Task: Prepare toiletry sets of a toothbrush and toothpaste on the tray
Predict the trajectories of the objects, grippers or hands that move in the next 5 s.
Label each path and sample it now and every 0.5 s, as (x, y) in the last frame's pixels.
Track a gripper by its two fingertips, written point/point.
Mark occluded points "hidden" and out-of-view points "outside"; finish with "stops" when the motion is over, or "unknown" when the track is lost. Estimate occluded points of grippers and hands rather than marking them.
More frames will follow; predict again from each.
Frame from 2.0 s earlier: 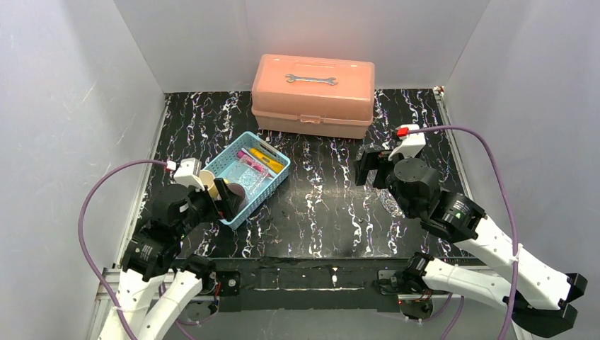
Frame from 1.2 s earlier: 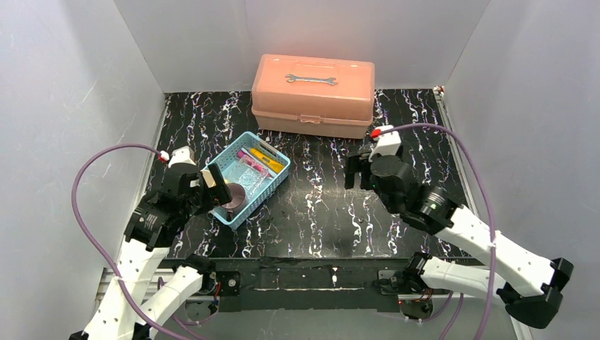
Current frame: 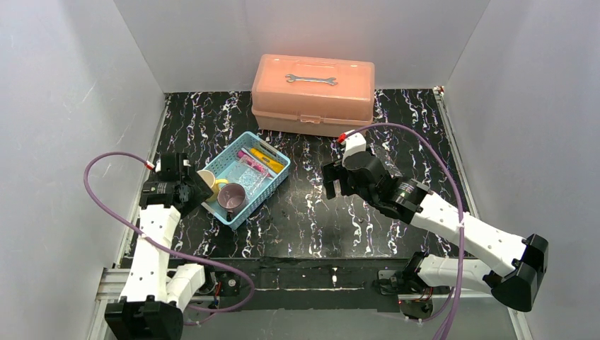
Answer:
light blue plastic basket: (246, 178) (246, 178) (246, 178) (246, 178) (246, 179) (250, 180) (267, 189) (280, 189) (293, 189) (304, 188) (310, 176)
yellow mug: (209, 182) (209, 182) (209, 182) (209, 182) (209, 182) (213, 181) (228, 183) (244, 179) (259, 175) (274, 170) (280, 158)
purple mug: (232, 197) (232, 197) (232, 197) (232, 197) (232, 197) (233, 198) (246, 206) (258, 204) (270, 202) (282, 198) (288, 185)
pink toothpaste tube: (252, 163) (252, 163) (252, 163) (252, 163) (253, 164) (259, 167) (281, 177) (296, 180) (312, 183) (326, 183) (332, 171)
yellow toothpaste tube: (267, 161) (267, 161) (267, 161) (267, 161) (268, 161) (274, 165) (296, 178) (310, 182) (325, 186) (338, 188) (344, 174)
clear plastic holder: (247, 178) (247, 178) (247, 178) (247, 178) (247, 178) (252, 181) (270, 190) (283, 191) (297, 192) (310, 191) (316, 178)
robot's left gripper: (193, 206)/(208, 196) (198, 208)/(209, 199) (202, 208)/(211, 201) (206, 209)/(212, 205) (209, 207)/(210, 206) (211, 206)/(213, 205) (227, 207)/(229, 206) (243, 203)/(245, 203) (255, 198)/(257, 198) (263, 188)/(264, 188) (269, 174)/(271, 174)
robot's right gripper: (324, 181)/(351, 171) (322, 186)/(349, 176) (322, 188)/(348, 177) (322, 191)/(348, 180) (322, 192)/(348, 181) (323, 192)/(349, 181) (326, 194)/(352, 184) (328, 194)/(355, 184) (333, 196)/(360, 186) (337, 198)/(364, 188) (339, 199)/(366, 189)

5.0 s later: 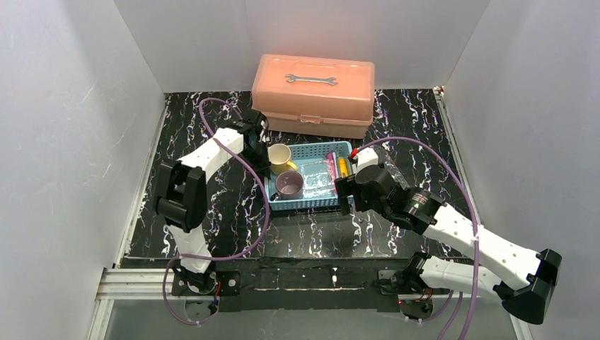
light blue plastic basket: (310, 176) (314, 166) (311, 160) (309, 158) stops
yellow mug: (280, 158) (286, 147) (282, 142) (280, 140) stops
purple mug: (289, 184) (292, 173) (290, 168) (287, 166) stops
pink toothpaste tube: (332, 170) (335, 161) (332, 157) (330, 156) stops
yellow toothpaste tube: (344, 174) (348, 166) (344, 162) (342, 160) stops
clear plastic holder: (316, 178) (319, 167) (316, 163) (314, 161) stops
robot's left gripper: (268, 177)/(270, 177) (272, 165)/(273, 165) (270, 160)/(271, 160) (263, 156)/(265, 156) (251, 157)/(266, 155) (245, 154)/(262, 151) (248, 180)/(266, 177) (257, 195)/(275, 194) stops
robot's right gripper: (339, 199)/(366, 189) (341, 199)/(369, 189) (344, 199)/(373, 190) (347, 199)/(376, 192) (355, 190)/(385, 187) (377, 172)/(407, 179) (388, 163)/(414, 174) (385, 162)/(410, 173) (378, 160)/(401, 170) (374, 164)/(398, 171) (370, 167)/(394, 171)

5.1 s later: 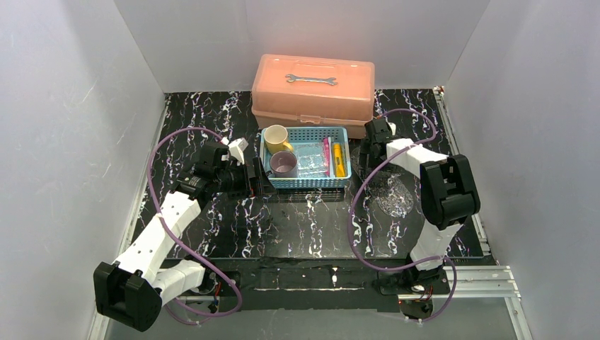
clear textured oval tray: (384, 180) (382, 196) (381, 209) (381, 212) (381, 212) (381, 212) (381, 214) (383, 224) (375, 229) (359, 232) (332, 234)
robot's left gripper: (256, 192)/(275, 192) (255, 192)/(275, 192) (254, 192)/(274, 192) (253, 193)/(273, 192) (252, 192)/(272, 192) (252, 192)/(272, 192) (252, 192)/(272, 192) (250, 192)/(271, 192) (249, 193)/(270, 193) (245, 192)/(267, 192) (233, 189)/(257, 188)
robot's right gripper: (366, 169)/(391, 171) (363, 186)/(388, 189) (365, 199)/(391, 204) (363, 186)/(390, 192) (362, 176)/(388, 182) (359, 181)/(384, 186) (358, 182)/(383, 188) (355, 198)/(381, 200) (340, 213)/(365, 209) (318, 218)/(342, 211) (288, 223)/(311, 212)

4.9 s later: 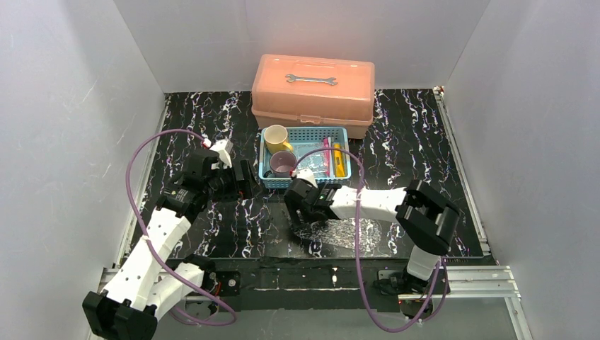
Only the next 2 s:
clear textured oval tray: (335, 234) (315, 236) stops
robot's left gripper: (237, 189)/(261, 189) (228, 187)/(253, 186) (225, 186)/(251, 185) (226, 188)/(252, 187) (231, 196)/(255, 197)
robot's right gripper: (298, 221)/(322, 211) (277, 228)/(299, 214) (290, 226)/(312, 211) (321, 232)/(347, 221) (334, 235)/(361, 228)

